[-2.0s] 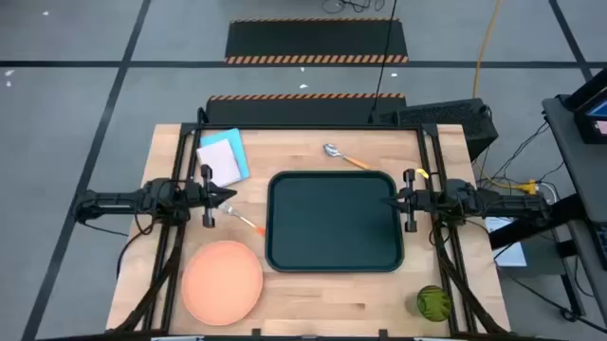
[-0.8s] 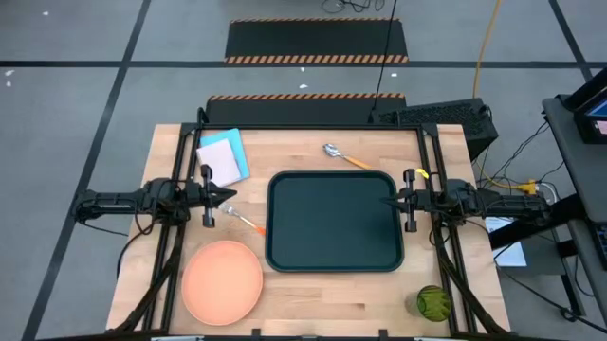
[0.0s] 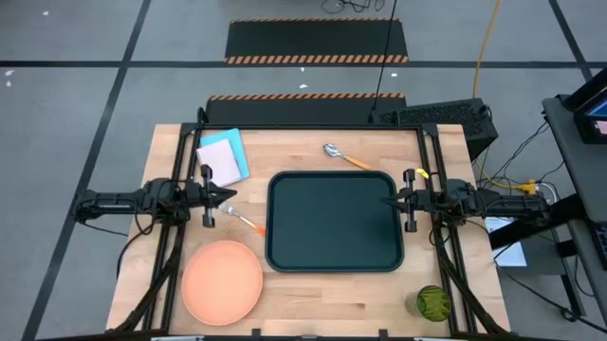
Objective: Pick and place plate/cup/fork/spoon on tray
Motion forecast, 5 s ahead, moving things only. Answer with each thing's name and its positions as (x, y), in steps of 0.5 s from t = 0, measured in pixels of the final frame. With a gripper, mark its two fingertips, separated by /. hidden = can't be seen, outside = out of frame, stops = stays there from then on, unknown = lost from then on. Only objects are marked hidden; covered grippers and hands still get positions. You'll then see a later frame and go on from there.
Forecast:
robot's left gripper: (237, 193)/(237, 193) (237, 193)/(237, 193) (237, 193)/(237, 193) (237, 193)/(237, 193) (237, 193)/(237, 193) (236, 191)/(236, 192) (220, 180)/(220, 181) (218, 171)/(218, 171) (241, 183)/(241, 183) (262, 202)/(262, 203) (268, 236)/(268, 237)
robot's right gripper: (380, 203)/(380, 203) (380, 203)/(380, 203) (380, 203)/(380, 203) (380, 203)/(380, 203) (380, 203)/(380, 203) (380, 203)/(380, 203) (380, 202)/(380, 202) (380, 197)/(380, 197) (384, 194)/(384, 194) (372, 212)/(372, 212) (363, 263)/(363, 263)

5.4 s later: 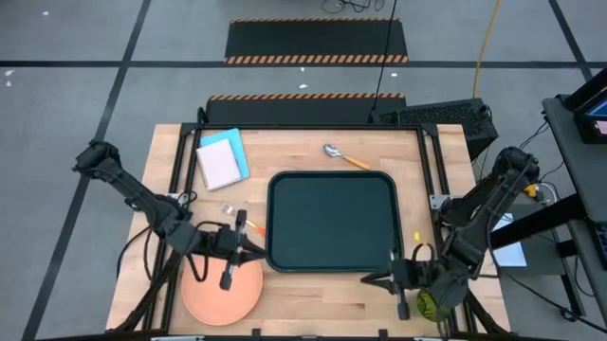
green cup: (429, 303) hidden hidden hidden hidden hidden (416, 292) (395, 282) (368, 257) (346, 224) (346, 205)
robot's left gripper: (272, 256)/(272, 257) (287, 273)/(287, 273) (287, 273)/(287, 273) (287, 273)/(287, 274) (287, 273)/(286, 274) (287, 273)/(287, 274) (286, 271)/(286, 272) (285, 252)/(284, 253) (292, 236)/(292, 237) (293, 233)/(293, 234) (294, 224)/(293, 232)
robot's right gripper: (362, 282)/(362, 282) (386, 297)/(386, 297) (410, 320)/(410, 320) (420, 318)/(422, 314) (423, 315)/(428, 307) (421, 318)/(426, 311) (419, 309)/(419, 308) (398, 303)/(398, 303) (372, 271)/(372, 271) (349, 237)/(349, 237) (349, 220)/(349, 220)

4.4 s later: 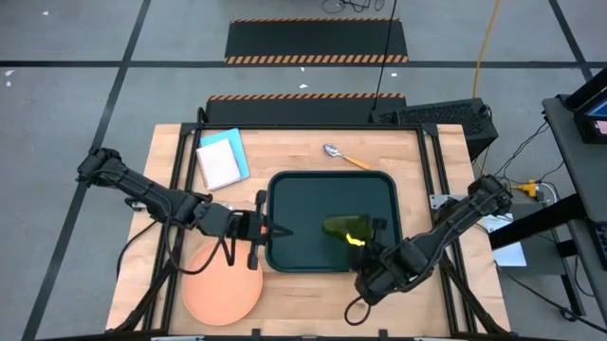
green cup: (347, 227) (342, 209) (362, 188) hidden hidden hidden hidden hidden hidden (387, 177) (387, 177)
robot's left gripper: (293, 233)/(293, 234) (294, 227)/(293, 234) (294, 220)/(293, 228) (293, 220)/(292, 228) (291, 221)/(290, 228) (291, 221)/(290, 228) (291, 221)/(290, 229) (291, 221)/(290, 229) (291, 221)/(291, 228) (292, 225)/(291, 232) (281, 246)/(281, 254)
robot's right gripper: (352, 242)/(352, 242) (348, 224)/(348, 224) (364, 202)/(364, 201) (371, 184)/(371, 184) (378, 187)/(378, 186) (381, 190)/(381, 190) (379, 192)/(380, 189) (378, 194)/(381, 185) (369, 199)/(373, 190) (348, 221)/(351, 210) (316, 252)/(317, 241)

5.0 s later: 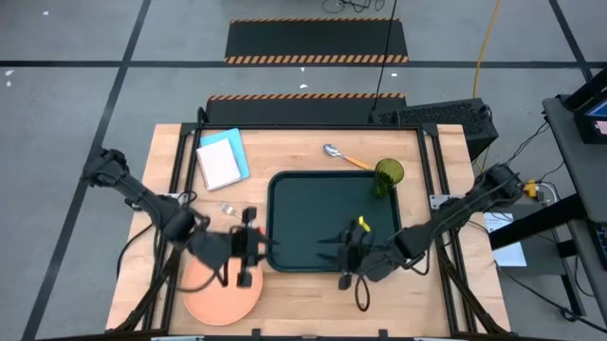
peach plate: (222, 282) (222, 282) (222, 282) (221, 280) (219, 276) (217, 272) (216, 272) (216, 272) (217, 272) (225, 269) (225, 265)
robot's left gripper: (281, 246)/(281, 254) (258, 308)/(257, 316) (249, 335)/outside (246, 323)/(247, 335) (242, 313)/(245, 327) (240, 311)/(242, 325) (236, 303)/(239, 317) (235, 301)/(237, 315) (235, 302)/(237, 312) (236, 304)/(237, 305) (230, 304)/(230, 305)
robot's right gripper: (316, 252)/(317, 241) (312, 265)/(312, 254) (317, 275)/(316, 264) (320, 278)/(319, 267) (322, 281)/(320, 270) (324, 285)/(322, 274) (325, 286)/(323, 275) stops

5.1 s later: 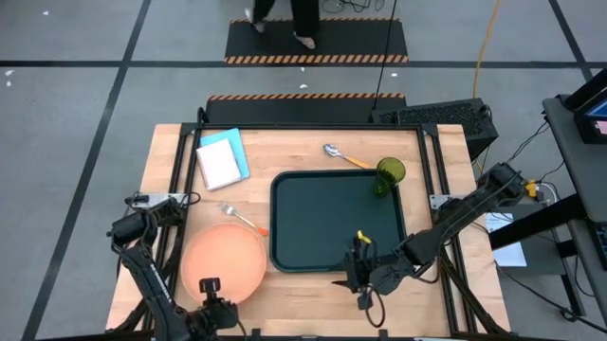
peach plate: (224, 264) (253, 246) (303, 218) (327, 211) (340, 205) (337, 204) (338, 207) stops
robot's left gripper: (230, 302)/(230, 302) (250, 286)/(250, 287) (298, 258)/(298, 258) (325, 246)/(325, 247) (333, 237)/(333, 238) (331, 236)/(331, 236) (330, 237)/(330, 238) (330, 239)/(330, 242) (333, 238)/(332, 241) (308, 226)/(308, 230) (273, 232)/(273, 236)
robot's right gripper: (332, 282)/(330, 270) (350, 260)/(350, 248) (366, 260)/(366, 251) (377, 263)/(377, 263) (380, 255)/(380, 255) stops

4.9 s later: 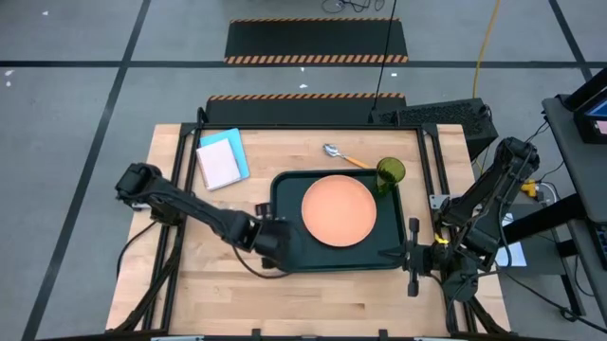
robot's left gripper: (282, 231)/(282, 234) (250, 226)/(251, 229) (241, 214)/(247, 225) (244, 215)/(255, 225) (239, 222)/(254, 222) (237, 221)/(251, 218) (236, 217)/(250, 215) (239, 211)/(251, 211) (246, 204)/(250, 205) (250, 203)/(252, 203) (253, 202)/(254, 202)
robot's right gripper: (379, 254)/(379, 254) (372, 241)/(372, 241) (369, 244)/(369, 244) (369, 244)/(369, 244) (365, 236)/(365, 236) (363, 230)/(363, 230) stops

